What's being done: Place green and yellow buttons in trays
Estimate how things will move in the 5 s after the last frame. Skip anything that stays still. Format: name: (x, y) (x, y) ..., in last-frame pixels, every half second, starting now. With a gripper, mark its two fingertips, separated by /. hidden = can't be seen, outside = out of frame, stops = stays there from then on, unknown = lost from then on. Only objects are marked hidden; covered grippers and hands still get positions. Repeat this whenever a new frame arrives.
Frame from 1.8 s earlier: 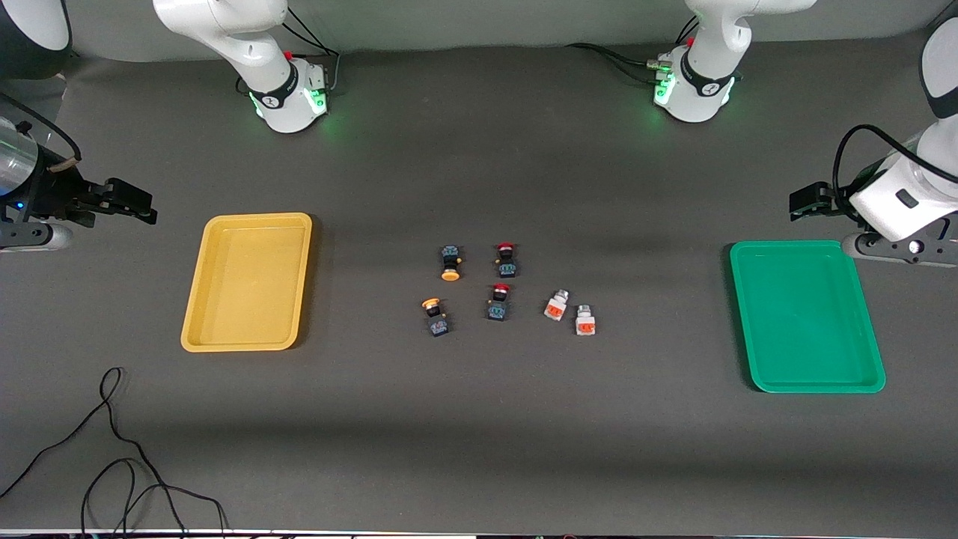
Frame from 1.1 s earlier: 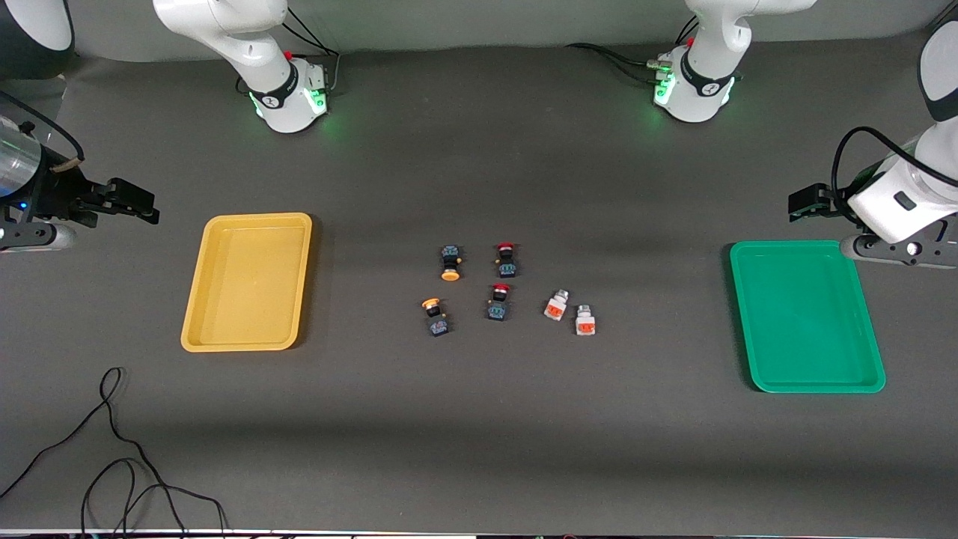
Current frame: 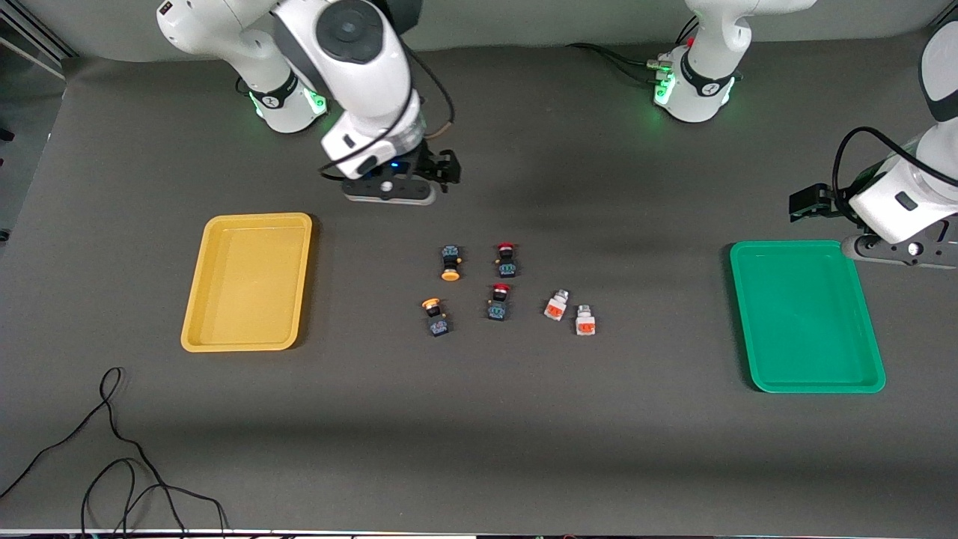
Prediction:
yellow-capped black button: (451, 264) (451, 264) (451, 264) hidden hidden hidden (323, 242) (173, 253) (175, 266) (201, 281) (208, 287)
robot's left gripper: (795, 217)/(856, 223) (788, 217)/(848, 224) (789, 223)/(847, 229) (769, 233)/(826, 238) (692, 265)/(745, 268) (624, 303)/(671, 303) (586, 321)/(628, 318) (572, 327)/(612, 325) (575, 326)/(607, 325) (582, 329)/(599, 328) (625, 310)/(647, 308)
robot's right gripper: (392, 186)/(442, 189) (412, 225)/(455, 228) (424, 258)/(462, 262) (430, 268)/(466, 272) (443, 273)/(456, 274) (426, 257)/(441, 259) (324, 255)/(341, 255) (160, 262)/(176, 259) (167, 276)/(181, 273) (201, 292)/(213, 289) (193, 302)/(224, 292)

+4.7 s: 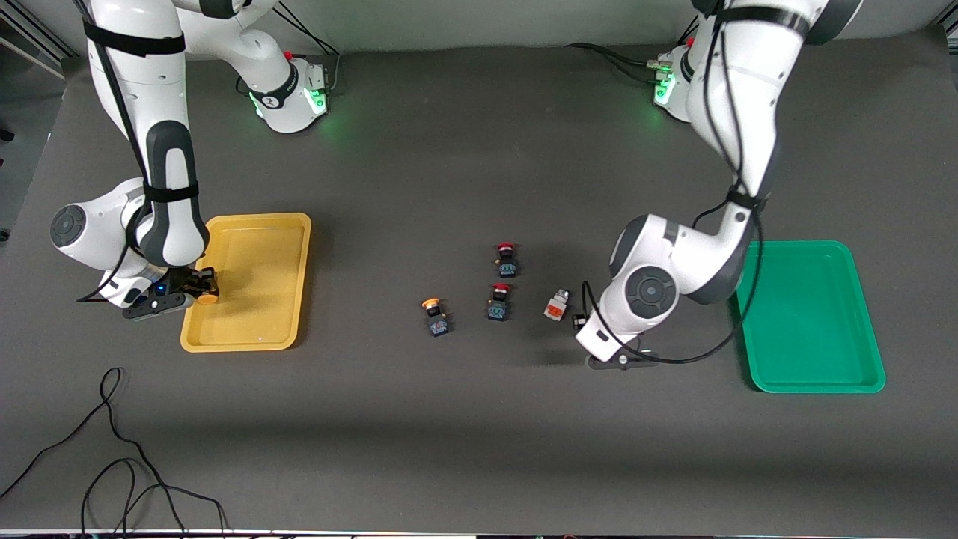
yellow-capped black button: (436, 316) (436, 316) (436, 316) (436, 316) (436, 316) (436, 316) hidden hidden hidden (292, 278) (224, 275)
white and orange button: hidden hidden hidden (870, 297) (862, 318) (833, 323) (830, 323) (829, 323) hidden (829, 323) (829, 323)
robot's left gripper: (590, 327)/(608, 326) (664, 303)/(687, 299) (801, 295)/(825, 293) (855, 308)/(879, 309) (850, 327)/(871, 329) (819, 326)/(838, 329) (822, 320)/(866, 325) (829, 289)/(878, 296) (712, 296)/(762, 292) (578, 308)/(622, 295) (533, 307)/(573, 299)
robot's right gripper: (200, 296)/(214, 292) (188, 305)/(224, 293) (174, 302)/(220, 289) (306, 282)/(355, 274) (386, 297)/(431, 291) (413, 313)/(451, 308) (420, 319)/(449, 315) (425, 319)/(442, 317) (393, 294)/(412, 292) (261, 277)/(282, 274) (215, 276)/(233, 273)

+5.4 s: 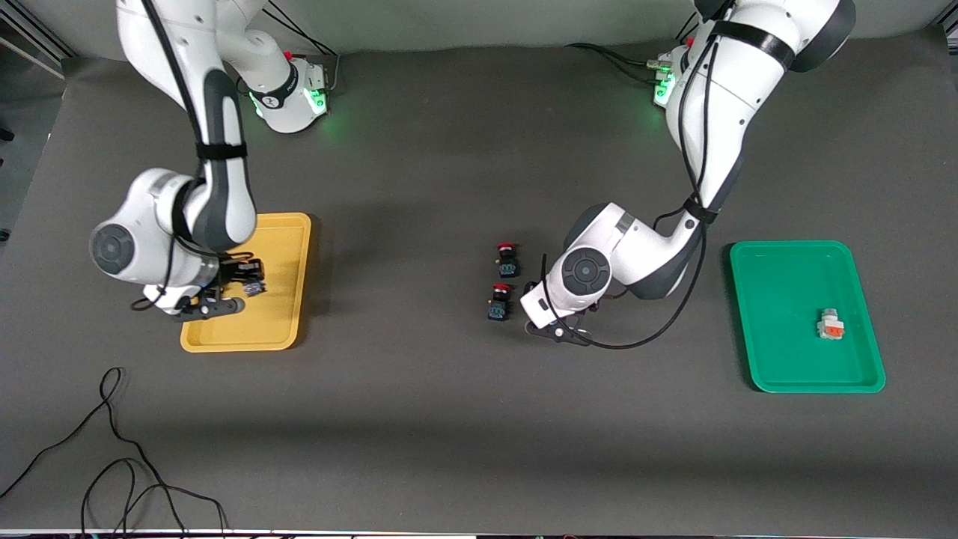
white and orange button: hidden hidden hidden hidden hidden (687, 289) (714, 296) (765, 310) (789, 318) stops
robot's left gripper: (538, 298)/(577, 306) (547, 301)/(584, 315) (541, 297)/(578, 312) (540, 304)/(567, 314) (551, 305)/(567, 310) (640, 294)/(662, 296) (760, 300)/(785, 299) (808, 316)/(831, 316) (768, 322)/(786, 322) (769, 323)/(797, 324) (805, 295)/(856, 298)
robot's right gripper: (243, 278)/(260, 275) (249, 284)/(268, 281) (224, 285)/(264, 279) (184, 276)/(231, 267) (150, 265)/(202, 254) (124, 242)/(178, 234) (99, 220)/(153, 213) (75, 218)/(131, 214) (71, 223)/(128, 218) stops

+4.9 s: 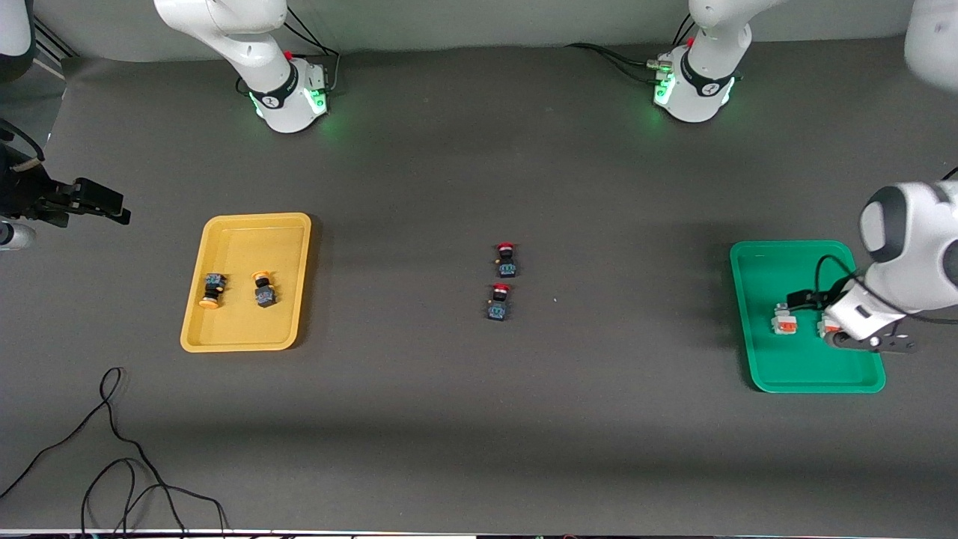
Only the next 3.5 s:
robot's left gripper: (792, 308)/(839, 311) (827, 248)/(888, 253) (830, 230)/(894, 236) (816, 231)/(879, 240) (796, 234)/(861, 241) (792, 244)/(857, 252) (780, 243)/(839, 252) (781, 246)/(840, 254)

